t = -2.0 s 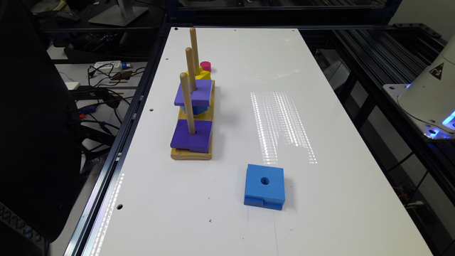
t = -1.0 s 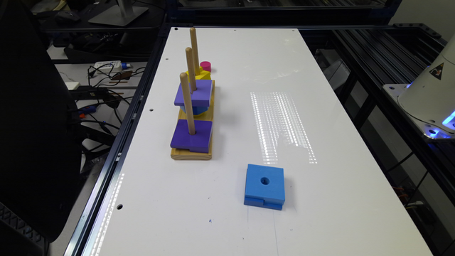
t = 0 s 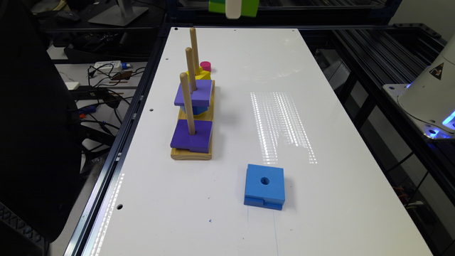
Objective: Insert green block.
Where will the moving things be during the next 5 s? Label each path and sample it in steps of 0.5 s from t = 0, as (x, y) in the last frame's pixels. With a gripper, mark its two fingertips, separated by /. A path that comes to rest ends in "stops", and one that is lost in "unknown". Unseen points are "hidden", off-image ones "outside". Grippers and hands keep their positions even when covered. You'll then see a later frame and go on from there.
green block: (234, 1) (218, 25) (205, 47) (198, 56) (195, 58) (195, 58) (195, 58) (195, 56) (194, 54) stops
white robot gripper: (233, 17)/(234, 3) (217, 46)/(219, 29) (203, 69)/(207, 50) (196, 78)/(200, 59) (194, 81)/(198, 61) (194, 81)/(198, 61) (195, 81)/(198, 61) (194, 79)/(198, 59) (193, 75)/(197, 56) stops

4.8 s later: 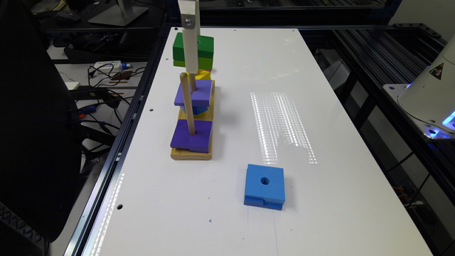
green block: (193, 51) (192, 53) (190, 51) (188, 48) (188, 46) (188, 48) (188, 54) (188, 59) stops
white robot gripper: (192, 72)/(196, 54) (191, 75)/(195, 56) (189, 72)/(193, 54) (187, 68)/(191, 51) (186, 65)/(191, 49) (186, 68)/(191, 51) (186, 74)/(191, 57) (186, 79)/(191, 61) stops

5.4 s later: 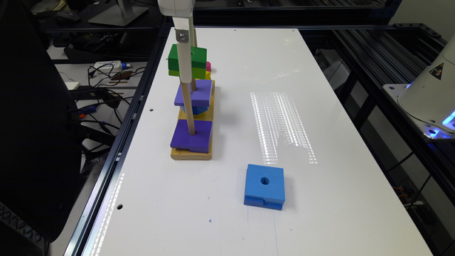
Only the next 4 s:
green block: (188, 61) (187, 62) (187, 63) (186, 64) (186, 64) (185, 65) (184, 70) (183, 76) (183, 79)
white robot gripper: (186, 81)/(191, 64) (185, 82)/(190, 65) (185, 84)/(190, 66) (185, 85)/(190, 67) (185, 85)/(189, 67) (183, 85)/(188, 68) (183, 91)/(188, 73) (182, 96)/(187, 78) (181, 99)/(186, 81)

